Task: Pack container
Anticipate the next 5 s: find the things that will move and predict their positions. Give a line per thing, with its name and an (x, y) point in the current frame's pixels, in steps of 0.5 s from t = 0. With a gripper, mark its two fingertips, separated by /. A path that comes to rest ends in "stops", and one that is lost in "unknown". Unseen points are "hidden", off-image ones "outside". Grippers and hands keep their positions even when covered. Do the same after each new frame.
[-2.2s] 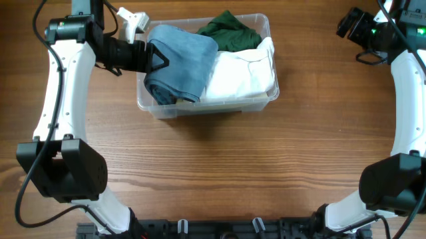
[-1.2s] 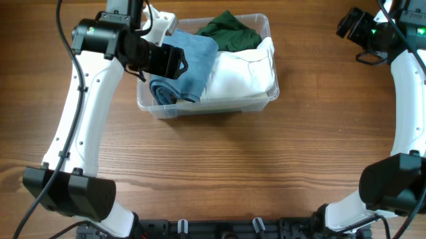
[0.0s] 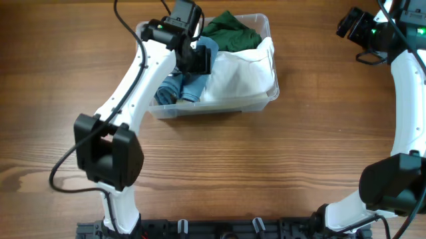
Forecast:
folded blue jeans: (182, 66) (191, 62) (198, 60) stops
clear plastic bin: (208, 66) (217, 62) (224, 60) stops
dark green garment: (230, 33) (239, 29) (245, 28) stops
folded white garment: (240, 72) (249, 69) (257, 66) stops
robot's left gripper: (185, 69)/(208, 69) (195, 70)/(218, 69) (209, 66)/(231, 66) (210, 54)/(234, 55) (184, 66)/(192, 66) (173, 63)/(173, 63) (178, 76)/(178, 76) (178, 76)/(178, 76) (185, 62)/(185, 62) (191, 65)/(191, 65) (190, 78)/(190, 78)

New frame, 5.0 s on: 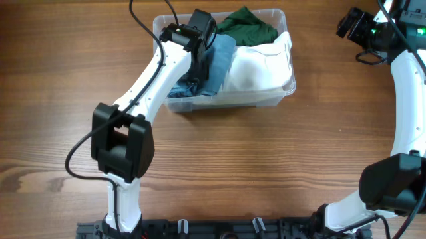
robot's left gripper: (190, 78)/(190, 78) (190, 80)/(190, 80) (190, 80)/(190, 80) (191, 61)/(193, 61) (177, 41)/(179, 41) (164, 36)/(164, 36) (167, 31)/(167, 31) (176, 30)/(177, 30) (181, 39)/(181, 39) (180, 48)/(180, 48) (179, 46)/(180, 46)

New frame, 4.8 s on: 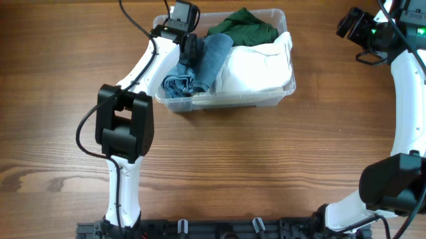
robot's left gripper: (180, 47)/(180, 47) (184, 47)/(189, 48) (208, 69)/(211, 70) (220, 78)/(223, 78) (222, 75)/(227, 75) (225, 71)/(231, 72) (208, 55)/(243, 60) (186, 54)/(225, 59) (148, 64)/(189, 64) (96, 48)/(139, 48) (111, 106)/(148, 113)

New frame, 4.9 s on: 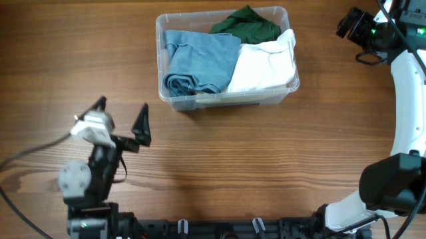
robot's left gripper: (106, 98)/(145, 104) (115, 116)/(151, 123) (102, 126)/(138, 124) (101, 130)/(135, 125) stops
robot's right gripper: (341, 25)/(371, 41) (341, 24)/(371, 41) (341, 25)/(371, 41) (341, 25)/(371, 41) (341, 24)/(371, 41) (339, 24)/(370, 41) (314, 36)/(351, 44) (304, 107)/(345, 96) (293, 124)/(329, 114) (291, 126)/(327, 116) (291, 127)/(327, 119)

